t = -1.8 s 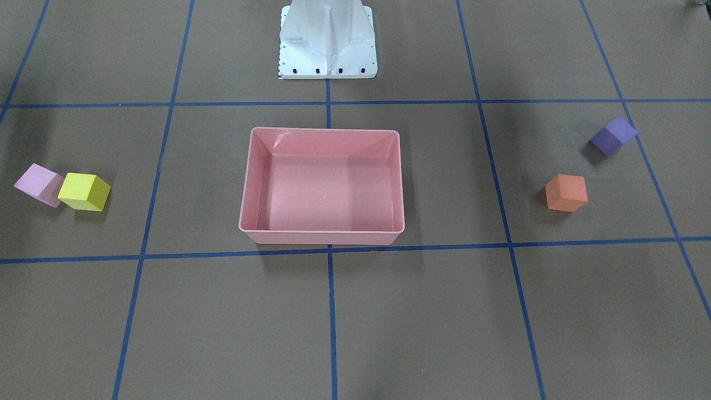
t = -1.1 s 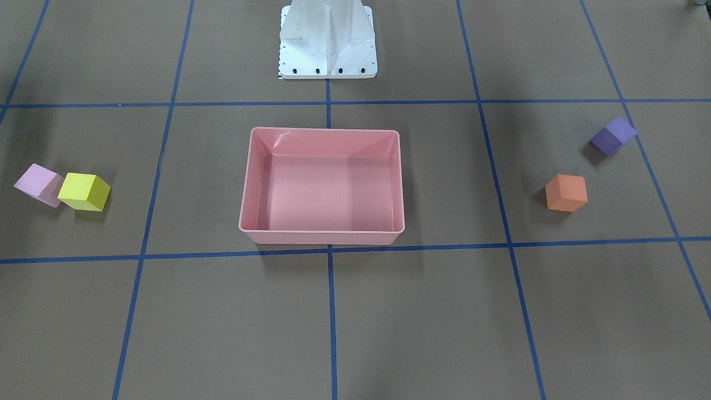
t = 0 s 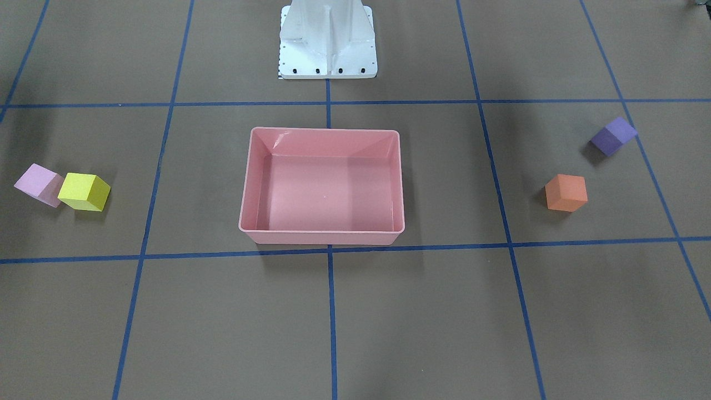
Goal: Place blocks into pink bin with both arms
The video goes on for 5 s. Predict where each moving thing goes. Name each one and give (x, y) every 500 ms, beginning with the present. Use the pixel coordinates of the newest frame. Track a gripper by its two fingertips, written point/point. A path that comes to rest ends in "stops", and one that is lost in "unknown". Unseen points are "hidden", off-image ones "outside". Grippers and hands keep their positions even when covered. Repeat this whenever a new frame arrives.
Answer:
robot's left gripper: outside outside outside (702, 138)/(670, 144) (666, 124)/(638, 135) (648, 124)/(620, 136) (644, 124)/(616, 136) (638, 125)/(610, 137) (627, 131)/(600, 142) (616, 126)/(598, 131) (614, 131)/(597, 138)

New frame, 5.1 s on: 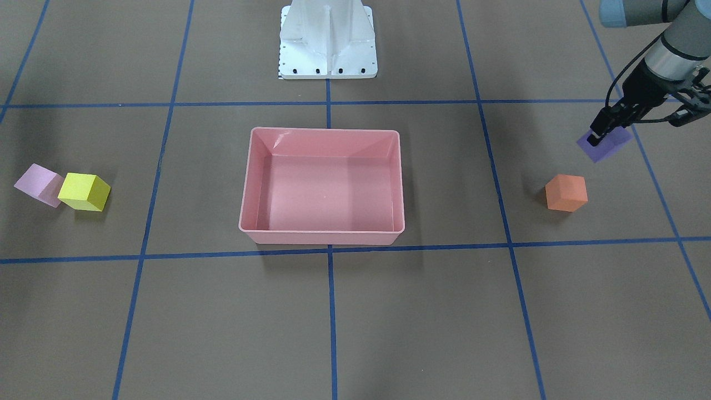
purple block: (604, 140) (505, 149) (406, 158) (380, 157) (355, 156) (354, 155) (352, 154) (350, 153) (330, 154) (316, 161) (304, 168)
robot's left gripper: (609, 137)/(591, 143) (539, 151)/(519, 161) (410, 151)/(389, 163) (366, 149)/(344, 160) (363, 148)/(341, 160) (362, 148)/(340, 159) (362, 148)/(340, 159) (359, 147)/(337, 158) (338, 149)/(316, 160) (335, 142)/(297, 156) (352, 150)/(310, 161)
robot's right gripper: outside outside outside (39, 193)/outside (79, 193)/(36, 197) (96, 192)/(54, 197) (95, 194)/(53, 198) (104, 191)/(63, 196) (107, 190)/(68, 194) (104, 192)/(77, 194) (99, 190)/(71, 194)

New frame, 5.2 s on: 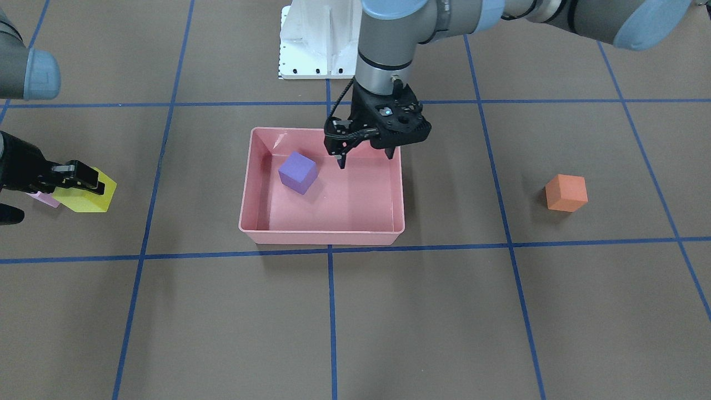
yellow block: (86, 190) (158, 183) (230, 175) (279, 171) (297, 170) (316, 169) (330, 168) (334, 169) (343, 183) (348, 190) (348, 190)
orange block: (567, 192) (567, 192) (567, 192) (567, 192) (567, 192) (567, 192) (567, 192) (567, 192) (567, 191) (562, 184) (534, 168)
robot's left gripper: (388, 159)/(344, 167) (519, 171)/(473, 172) (593, 175)/(549, 170) (606, 187)/(566, 182) (599, 194)/(561, 191) (591, 194)/(554, 191) (588, 193)/(551, 191) (585, 195)/(548, 193) (580, 196)/(550, 195) (574, 191)/(551, 190) (554, 172)/(529, 174)
robot's right gripper: (102, 189)/(73, 192) (159, 175)/(126, 176) (248, 168)/(216, 170) (304, 170)/(273, 172) (330, 177)/(300, 179) (338, 171)/(309, 174) (343, 166)/(316, 168) (346, 165)/(318, 167) (353, 162)/(319, 164) (362, 161)/(320, 160) (296, 168)/(250, 164)

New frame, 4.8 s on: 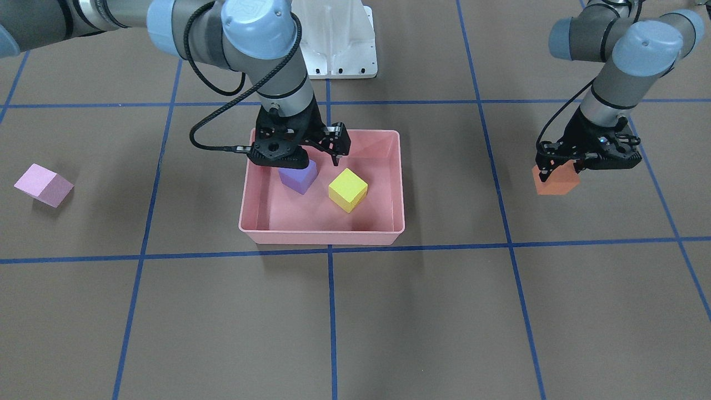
orange block: (555, 176) (498, 155) (442, 142) (387, 130) (334, 119) (331, 120) (332, 121) (328, 129) (323, 140) (332, 164) (332, 166)
robot's left gripper: (567, 179)/(543, 180) (513, 157)/(488, 161) (418, 130)/(392, 136) (355, 121)/(330, 127) (345, 120)/(321, 126) (342, 120)/(318, 126) (343, 122)/(319, 127) (343, 122)/(319, 127) (348, 118)/(312, 125) stops
robot's right gripper: (334, 164)/(290, 160) (212, 179)/(162, 181) (100, 180)/(47, 197) (51, 173)/(3, 199) (38, 168)/outside (35, 170)/outside (38, 171)/(2, 200) (53, 167)/(20, 196) stops

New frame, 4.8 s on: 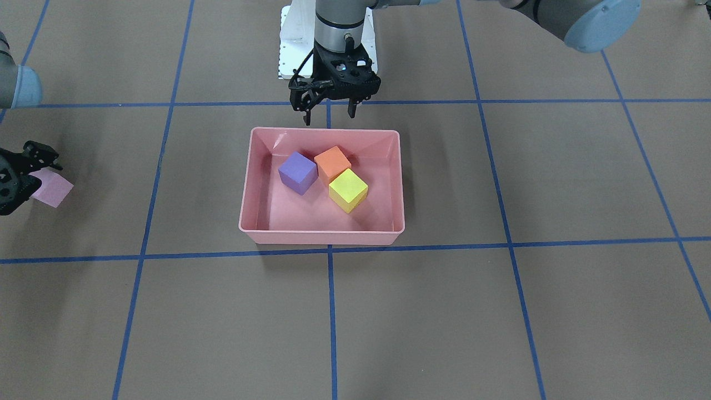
pink block: (43, 186) (48, 188) (77, 185) (110, 180) (185, 163) (233, 166) (280, 168) (303, 176) (300, 190) (297, 204) (295, 213)
robot's left gripper: (349, 118)/(308, 125) (348, 118)/(307, 124) (356, 124)/(313, 130) (411, 139)/(364, 143) (505, 148)/(458, 149) (578, 154)/(530, 150) (603, 155)/(554, 151) (607, 157)/(559, 153) (663, 172)/(615, 164) outside outside
robot's right gripper: (57, 167)/(25, 195) (56, 175)/(35, 194) (42, 179)/(20, 197) (70, 180)/(44, 196) (203, 153)/(175, 163) (303, 133)/(277, 139) (310, 144)/(283, 149) (310, 159)/(266, 165) (233, 187)/(186, 194) (62, 209)/(8, 226) outside

